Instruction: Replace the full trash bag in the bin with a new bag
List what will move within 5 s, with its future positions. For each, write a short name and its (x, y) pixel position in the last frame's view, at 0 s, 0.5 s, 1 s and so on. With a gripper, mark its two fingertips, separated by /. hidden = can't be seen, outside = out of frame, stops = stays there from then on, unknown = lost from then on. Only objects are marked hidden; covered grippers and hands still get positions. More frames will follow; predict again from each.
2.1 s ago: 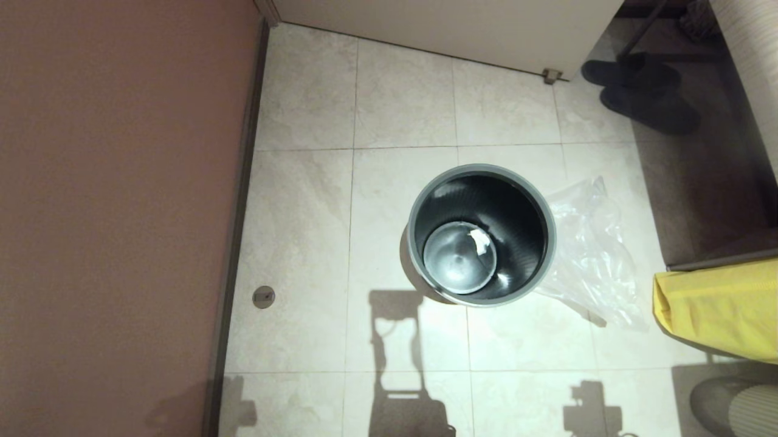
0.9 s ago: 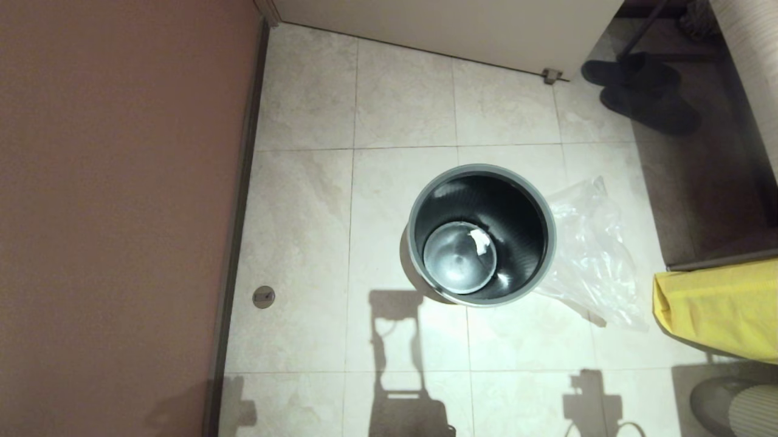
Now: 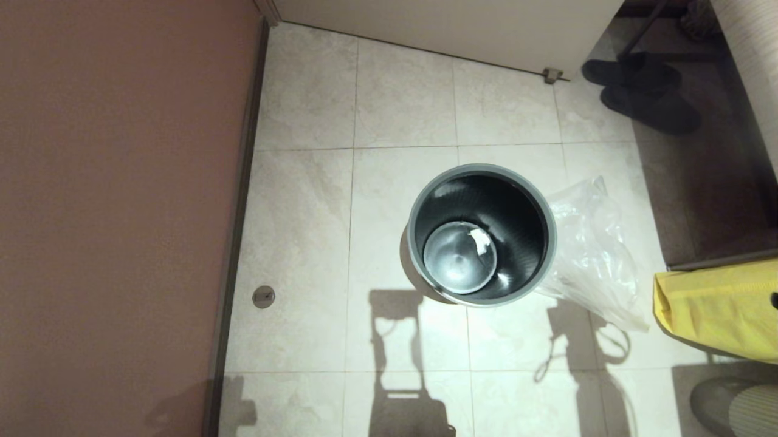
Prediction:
robot's right gripper: (774, 294)/(776, 294) (656, 267)/(658, 267) (591, 290)/(592, 290) (559, 297)/(577, 287) (540, 288)/(571, 272) (533, 267)/(570, 250) (536, 247)/(575, 232) (543, 242)/(583, 228) (553, 236)/(572, 229) (568, 230)/(569, 229) (590, 209)/(591, 208)

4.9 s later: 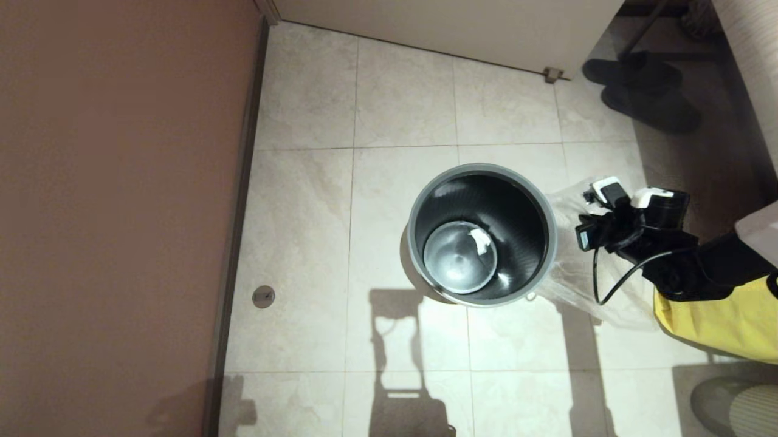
clear plastic trash bag: (594, 251) (609, 231) (632, 201) (670, 174) (687, 176) (689, 177) (678, 197) (655, 216) (627, 245) (611, 259) (598, 267)
robot's right gripper: (582, 216)/(583, 216) (621, 180)/(622, 179) (691, 137)/(693, 136) outside outside outside outside outside outside outside (712, 153)/(709, 156)

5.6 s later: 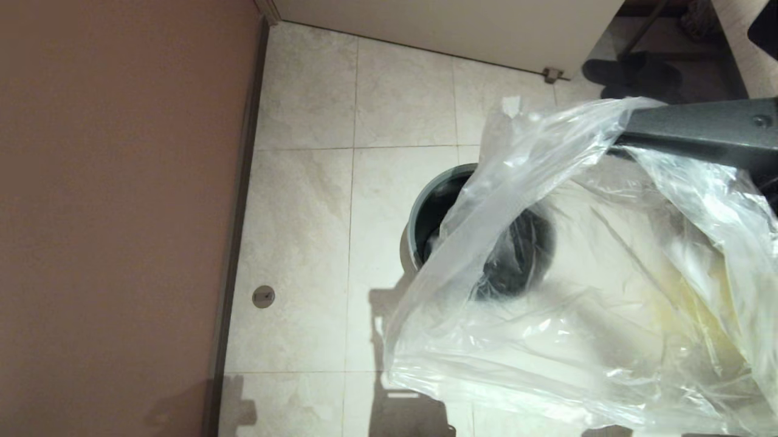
clear plastic trash bag: (583, 277) (540, 269) (511, 264) (504, 263) (497, 262) (498, 262) (499, 262) (498, 262) stops
robot's left gripper: outside outside outside outside outside outside (1, 312)/(2, 312) (231, 236)/(232, 236) (328, 232)/(329, 232) (349, 251)/(372, 250) (362, 257)/(406, 258)
robot's right gripper: (589, 121)/(588, 123) (531, 204)/(531, 205) (525, 191)/(526, 192) (501, 198)/(502, 199) (507, 199)/(508, 199) (511, 198)/(512, 199) (513, 196)/(514, 196) (504, 200)/(505, 201) (499, 203)/(499, 204) (489, 204)/(490, 205) (484, 203)/(485, 204)

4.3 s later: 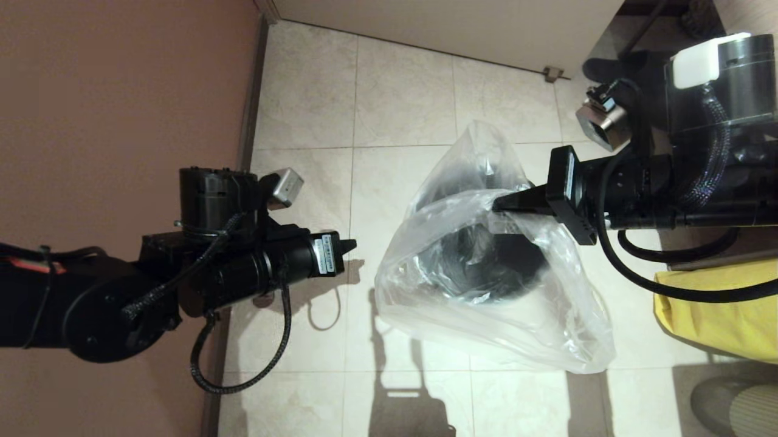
clear plastic trash bag: (494, 262) (492, 261) (492, 260) (492, 258) (492, 256) (485, 249) (481, 233) (476, 217) (475, 207) (480, 206) (485, 201)
robot's left gripper: (346, 243)/(353, 243) (351, 254)/(387, 254) (368, 266)/(417, 269) (364, 266)/(414, 271) (389, 256)/(396, 257) (380, 227)/(381, 227) (388, 181)/(389, 181) (403, 173)/(404, 173) (406, 177)/(407, 177) (399, 174)/(400, 174) (391, 175)/(392, 175)
robot's right gripper: (492, 204)/(493, 205) (487, 205)/(488, 206) (482, 200)/(483, 201) (481, 193)/(482, 194) (482, 188)/(483, 189) (494, 184)/(494, 184) (496, 176)/(497, 177) (520, 161)/(521, 162) (543, 158)/(544, 158) (559, 170)/(560, 170) (565, 187)/(566, 187)

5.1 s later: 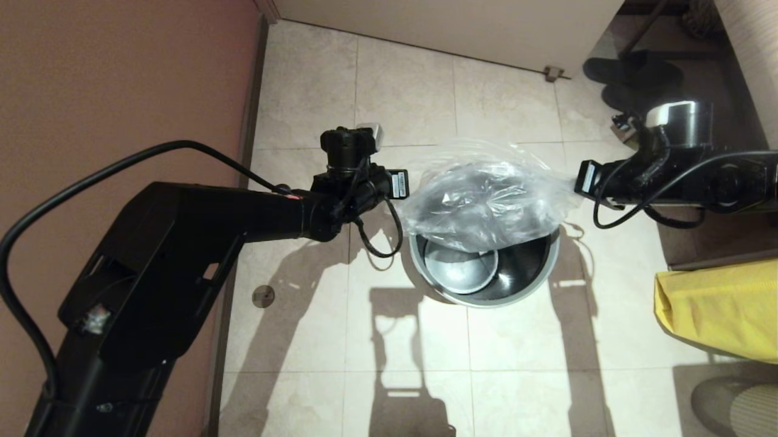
clear plastic trash bag: (486, 199) (490, 204) (490, 217) (489, 226) (489, 229) (490, 233) (490, 234) stops
robot's left gripper: (393, 175)/(394, 175) (387, 176)/(388, 176) (382, 191)/(383, 191) (378, 199)/(379, 199) (385, 209)/(385, 210) (373, 205)/(384, 205) (350, 191)/(390, 187) (361, 220)/(414, 211) (383, 228)/(428, 221) (411, 235)/(412, 234) (411, 251)/(412, 251)
robot's right gripper: (564, 186)/(565, 186) (570, 187)/(571, 187) (568, 199)/(569, 199) (570, 212)/(570, 213) (575, 233)/(575, 233) (566, 233)/(567, 234) (560, 235)/(560, 236) (557, 253)/(558, 254) (558, 260)/(559, 260) (559, 261)/(560, 261) (571, 280)/(572, 280)

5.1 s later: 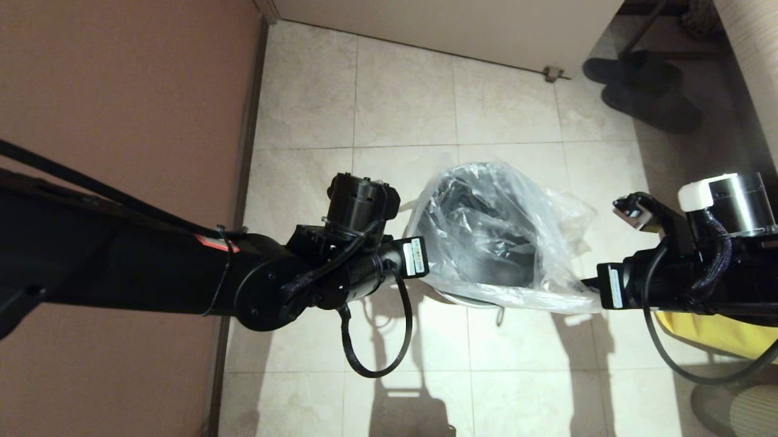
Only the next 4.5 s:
robot's left gripper: (410, 252)/(411, 252) (402, 259)/(403, 259) (395, 255)/(396, 255) (395, 260)/(397, 260) (381, 255)/(413, 253) (368, 259)/(416, 256) (361, 257)/(416, 254) (371, 225)/(405, 223) (377, 177)/(378, 176) (444, 157)/(446, 157)
robot's right gripper: (571, 284)/(572, 284) (555, 292)/(556, 292) (542, 292)/(543, 292) (539, 295)/(550, 294) (532, 293)/(566, 292) (536, 294)/(578, 292) (546, 299)/(592, 298) (555, 293)/(604, 295) stops

